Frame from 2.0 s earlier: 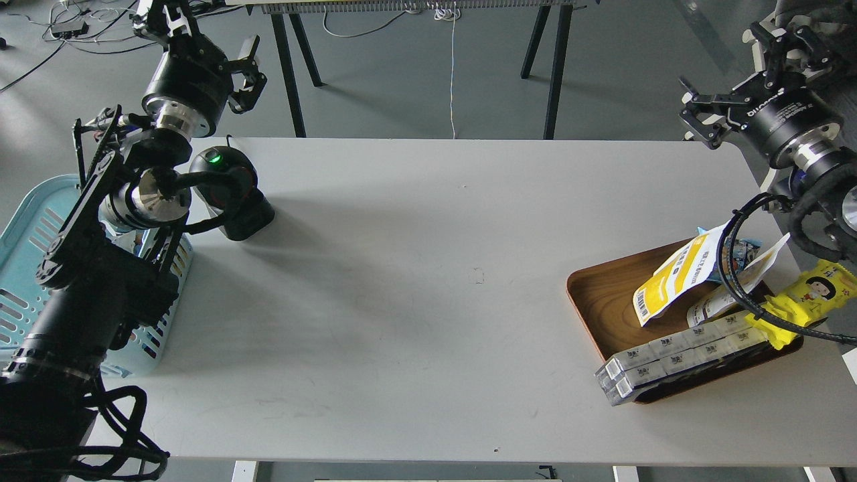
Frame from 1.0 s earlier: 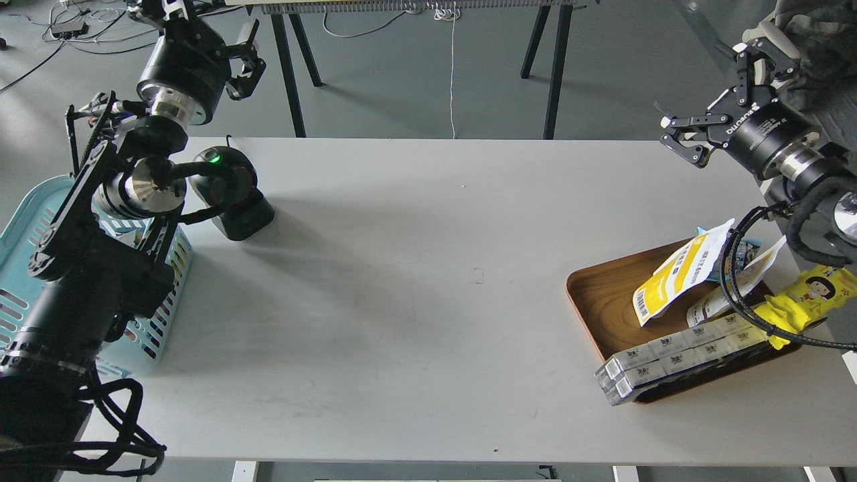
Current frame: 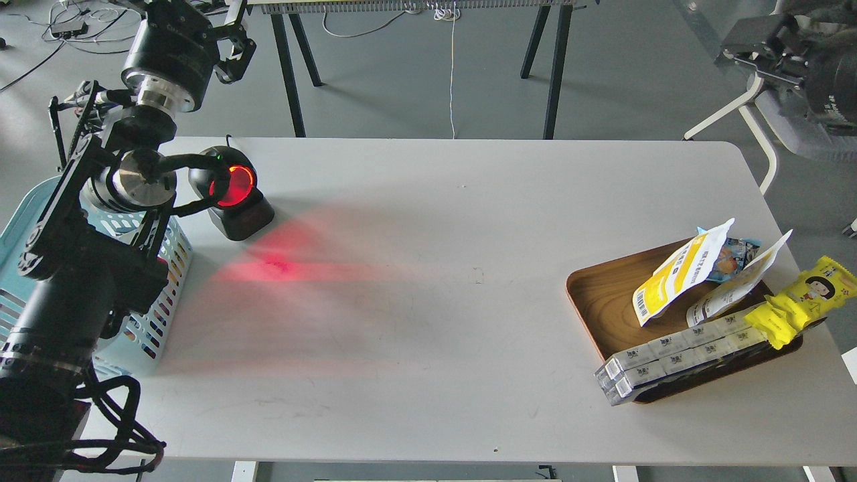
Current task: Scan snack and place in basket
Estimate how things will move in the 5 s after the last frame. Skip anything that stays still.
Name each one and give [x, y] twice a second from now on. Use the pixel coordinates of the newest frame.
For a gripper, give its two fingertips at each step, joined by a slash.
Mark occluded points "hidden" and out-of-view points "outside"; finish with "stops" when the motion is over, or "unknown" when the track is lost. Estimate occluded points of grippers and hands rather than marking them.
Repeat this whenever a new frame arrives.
yellow and white snack pouch: [683, 272] [683, 272] [683, 272] [679, 271] [679, 271] [679, 272] [680, 270] [680, 271] [680, 273] [678, 273] [675, 229]
robot's right gripper: [709, 50]/[763, 102] [676, 143]/[732, 181] [697, 168]/[742, 216] [673, 206]/[714, 250] [673, 179]/[710, 226] [689, 168]/[723, 219] [703, 176]/[737, 228] [703, 205]/[732, 246] [703, 237]/[711, 248] [707, 249]/[707, 249] [706, 210]/[706, 210]

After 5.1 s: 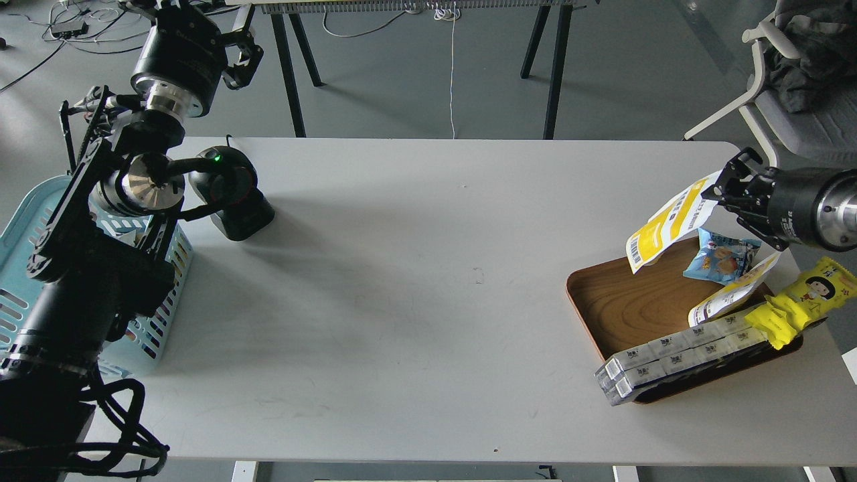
yellow and white snack pouch: [675, 221] [630, 179] [504, 203] [440, 230] [405, 242] [390, 244] stops
robot's left gripper: outside/[260, 17] outside/[259, 15] outside/[258, 15] outside/[256, 14] outside/[251, 12] outside/[243, 13] outside outside outside/[35, 19] [261, 118]/[205, 114] [364, 199]/[308, 175]
robot's right gripper: [707, 198]/[707, 199] [647, 132]/[647, 132] [522, 149]/[522, 150] [448, 182]/[448, 182] [404, 204]/[406, 207] [399, 164]/[418, 216] [475, 61]/[477, 129] outside/[625, 29] [725, 32]/[673, 84] [724, 44]/[672, 94] [712, 52]/[663, 103]

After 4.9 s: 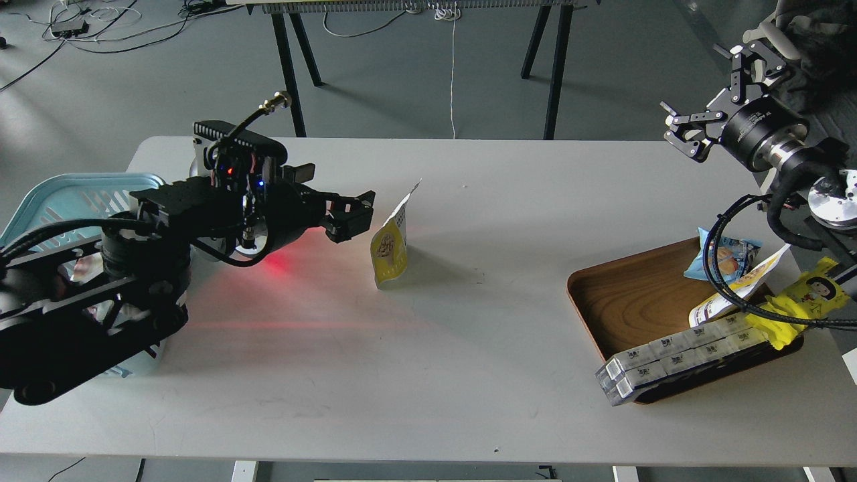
yellow and white snack pouch: [390, 244] [390, 244] [390, 244] [390, 242] [392, 237] [411, 196] [383, 207] [352, 218] [331, 209] [318, 214] [309, 197]
robot's left gripper: [356, 194]/[301, 174] [415, 208]/[362, 180] [408, 217]/[358, 190] [382, 211]/[375, 207] [380, 218]/[380, 218] [394, 173]/[394, 173] [355, 178]/[355, 177] [331, 198]/[331, 198] [309, 183]/[309, 183] [288, 191]/[288, 191] [290, 175]/[290, 174]

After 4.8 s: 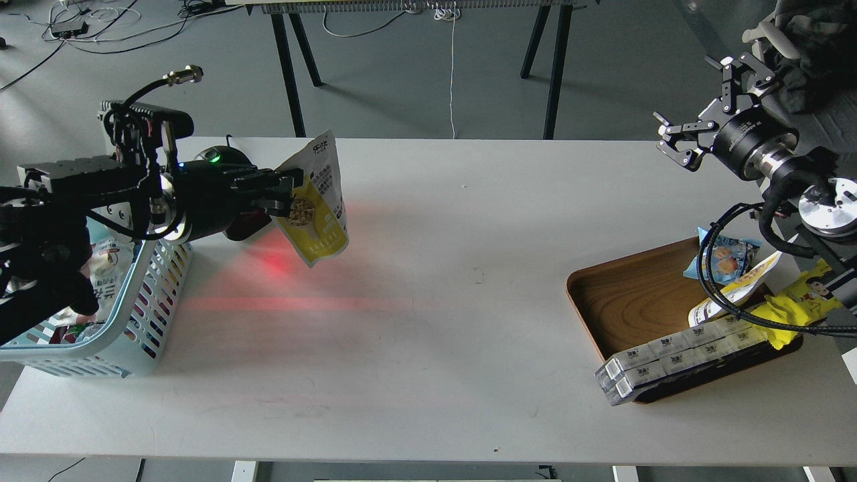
yellow and white snack pouch: [311, 201] [307, 189] [303, 176] [299, 169] [286, 183] [272, 197] [290, 187] [250, 141] [141, 136] [37, 186] [35, 245]
robot's left gripper: [291, 184]/[291, 184] [286, 157]/[286, 157] [280, 144]/[279, 143] [275, 147]/[275, 147] [248, 167]/[247, 166] [253, 178]/[253, 178] [266, 160]/[265, 160] [261, 129]/[261, 128] [74, 57]/[73, 56] outside outside

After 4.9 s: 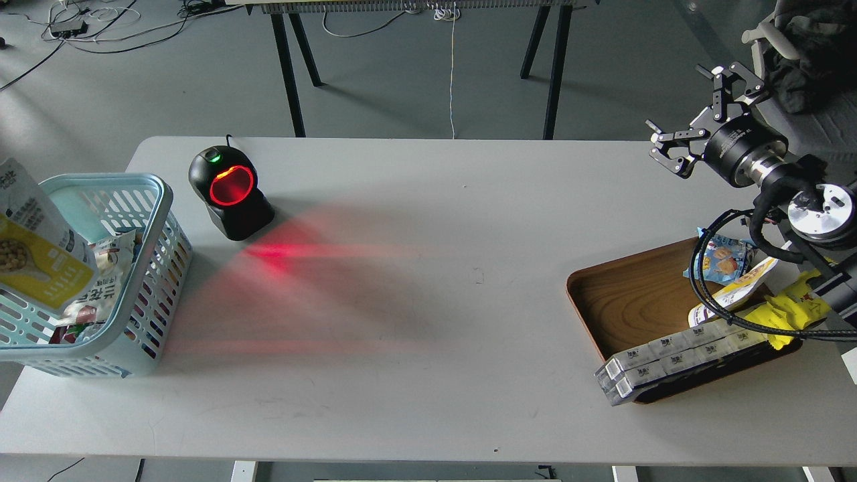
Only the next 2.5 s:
yellow and white snack pouch: [35, 241] [37, 264] [39, 286] [40, 299] stops
robot's left gripper: outside outside [2, 239]/outside [9, 57]/outside outside/[142, 6] [216, 5]/[266, 61]
robot's right gripper: [694, 72]/[648, 121] [692, 77]/[647, 125] [693, 76]/[648, 124] [691, 57]/[643, 107] [699, 39]/[646, 92] [743, 41]/[683, 94]

